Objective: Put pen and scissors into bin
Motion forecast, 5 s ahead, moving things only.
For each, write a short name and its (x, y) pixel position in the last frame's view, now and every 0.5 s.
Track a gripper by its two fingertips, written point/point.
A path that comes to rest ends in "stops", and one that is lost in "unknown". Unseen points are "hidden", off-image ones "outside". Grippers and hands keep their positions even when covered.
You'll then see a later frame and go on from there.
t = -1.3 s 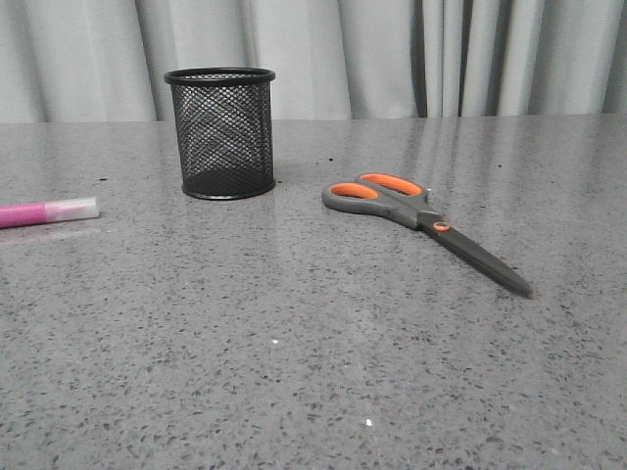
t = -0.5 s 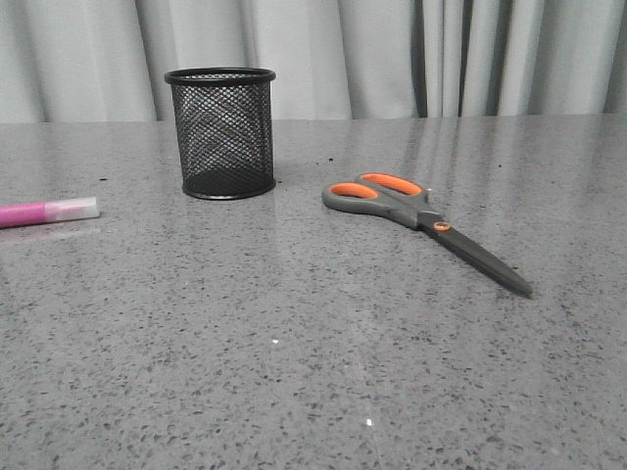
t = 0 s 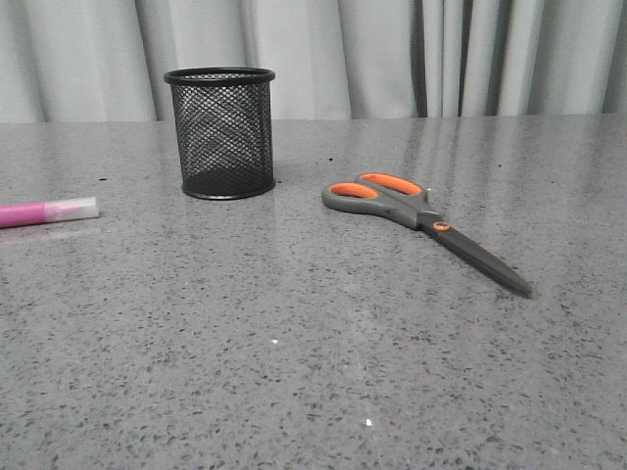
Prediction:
pink pen: (41, 212) (41, 212) (41, 212) (41, 212) (41, 212) (41, 212) (41, 211) (41, 213) (47, 221) (49, 35) hidden
robot's left gripper: outside outside outside outside outside (17, 212)/(4, 240) (62, 228)/(54, 246) (84, 254)/(79, 271) (100, 259)/(98, 265) (135, 43)/(139, 46) outside

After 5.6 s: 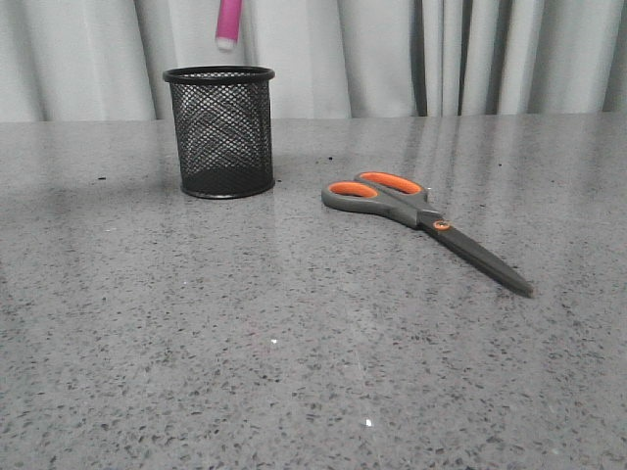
pink pen: (229, 14) (222, 79) (216, 118) stops
robot's left gripper: outside (270, 32)/(288, 17) outside outside stops
robot's right gripper: outside outside outside outside (346, 147)/(398, 132) (426, 61)/(490, 56) (415, 191)/(475, 179) (381, 192)/(438, 181) (378, 228)/(435, 217) (380, 232)/(428, 222) (398, 225)/(423, 219)

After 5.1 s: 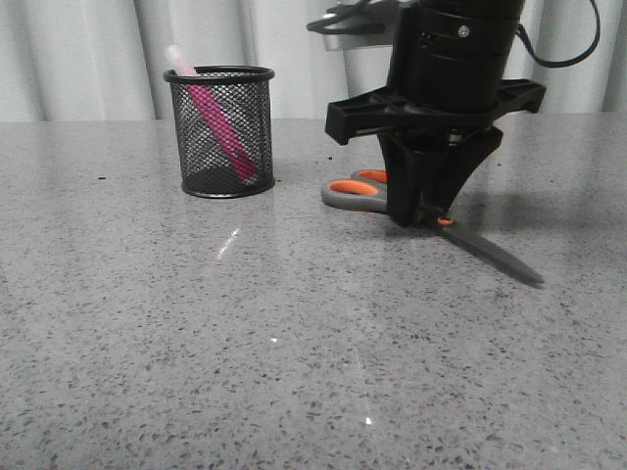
pink pen: (214, 117) (214, 117) (214, 117) (214, 117) (217, 117) (225, 117) (234, 119) (239, 119) stops
grey and orange scissors: (421, 215) (411, 61) hidden (221, 15) (220, 55) (216, 69) (211, 75) stops
robot's right gripper: (401, 217)/(426, 210) outside outside outside (193, 17)/(219, 17) (197, 49)/(222, 48) (189, 50)/(229, 48) outside outside outside outside

